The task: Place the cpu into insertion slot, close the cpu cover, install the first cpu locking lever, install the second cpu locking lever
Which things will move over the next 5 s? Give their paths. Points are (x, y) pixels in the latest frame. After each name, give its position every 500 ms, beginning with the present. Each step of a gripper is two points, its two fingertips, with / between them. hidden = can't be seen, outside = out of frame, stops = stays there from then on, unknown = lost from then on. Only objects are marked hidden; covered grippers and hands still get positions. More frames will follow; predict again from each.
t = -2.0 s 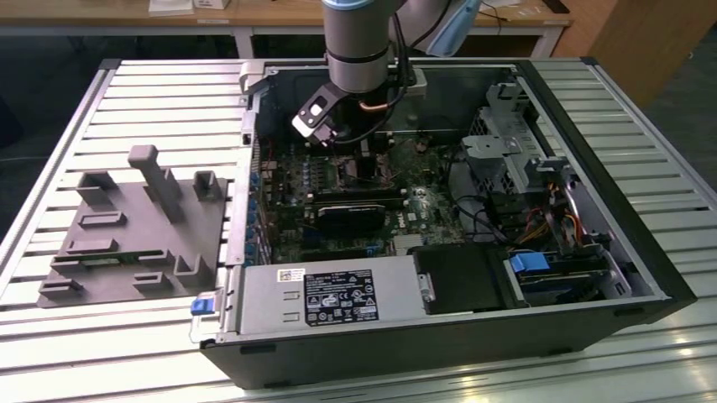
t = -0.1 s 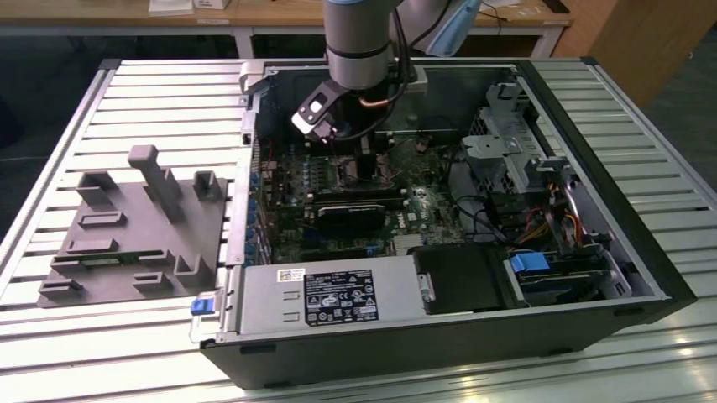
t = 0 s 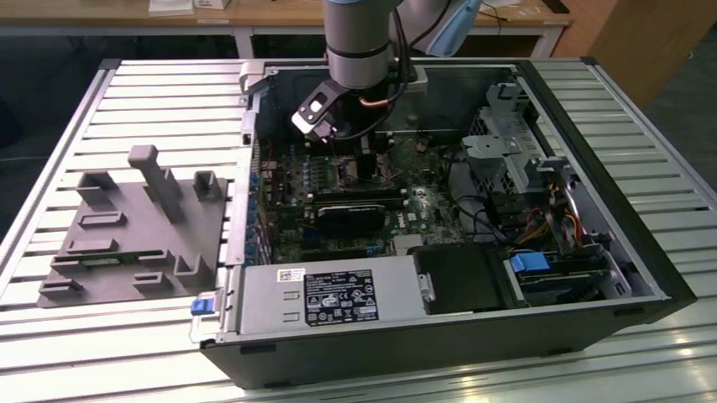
gripper: (366, 182)/(364, 159) (366, 181)/(364, 159) (366, 181)/(364, 159) (366, 179)/(364, 163) (365, 175)/(365, 168) (365, 171)/(365, 171) (365, 171)/(365, 171) (365, 171)/(365, 171) (365, 168)/(365, 168) (366, 164)/(366, 164) (366, 159)/(366, 159)

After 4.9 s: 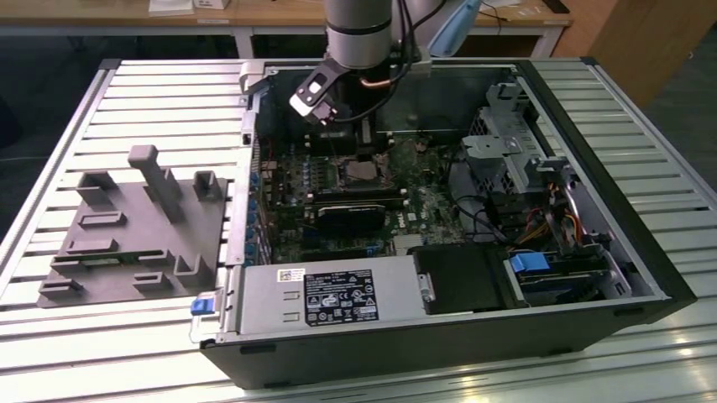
gripper: (366, 160)/(366, 160) (366, 155)/(366, 155) (367, 151)/(367, 150) (367, 150)/(367, 150) (367, 150)/(367, 150) (367, 149)/(367, 149) (367, 147)/(367, 147) stops

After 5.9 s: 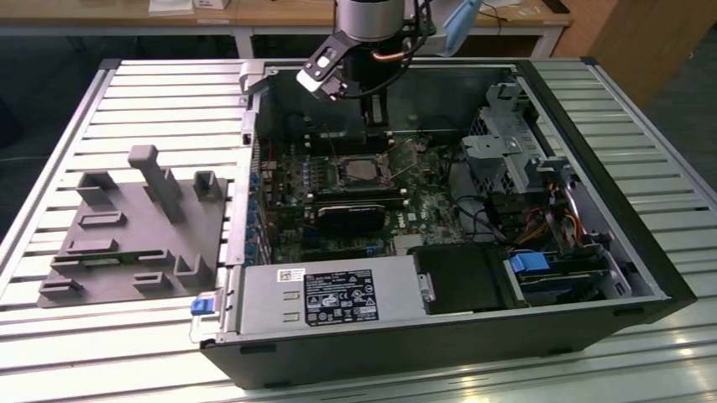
gripper: (375, 144)/(375, 144) (378, 144)/(377, 144) (380, 144)/(380, 143) (383, 143)/(383, 143) (386, 143)/(386, 143) (389, 143)/(389, 143) (392, 143)/(392, 143) (396, 143)/(396, 143) (401, 143)/(401, 143) (405, 143)/(405, 143) (409, 143)/(409, 142)

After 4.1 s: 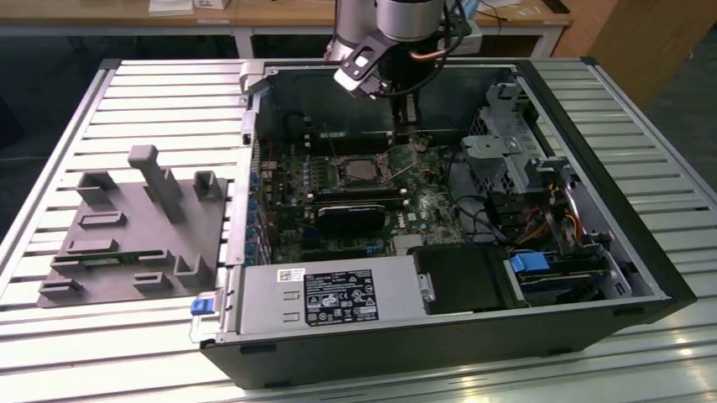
gripper: (402, 143)/(402, 143) (406, 143)/(406, 143) (410, 143)/(410, 142) (414, 142)/(414, 142) (418, 142)/(418, 142) (424, 142)/(424, 142) (429, 143)/(429, 143) (430, 145)/(430, 145) (429, 148)/(429, 148) stops

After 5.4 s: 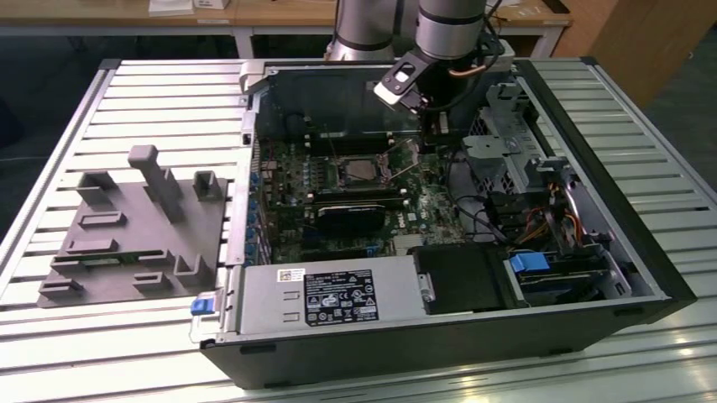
metal CPU socket cover: (400, 159) (400, 159) (400, 159) (400, 159) (400, 159) (399, 158) (399, 158) (398, 157) (396, 156) (392, 155) (386, 153)
gripper: (428, 153)/(428, 152) (430, 152)/(430, 152) (431, 152)/(431, 152) (431, 153)/(431, 153) (431, 153)/(431, 153) (426, 153)/(426, 153) (423, 154)/(423, 153) (423, 154)/(423, 153) (418, 154)/(418, 154) (411, 154)/(411, 154) (402, 154)/(402, 154)

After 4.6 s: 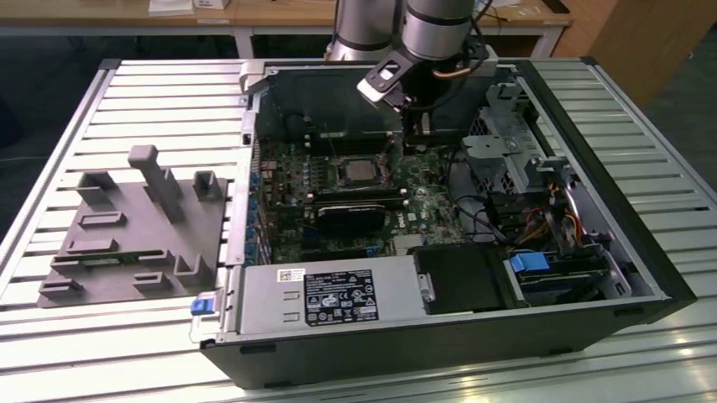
metal CPU socket cover: (391, 154) (385, 153) (380, 153) (369, 163) (363, 169) stops
gripper: (409, 154)/(409, 154) (400, 154)/(400, 154) (393, 154)/(393, 154) (392, 154)/(392, 154) (390, 155)/(390, 154) (383, 155)/(383, 155) (375, 157)/(375, 157) (369, 159)/(369, 159) (365, 161)/(365, 161) stops

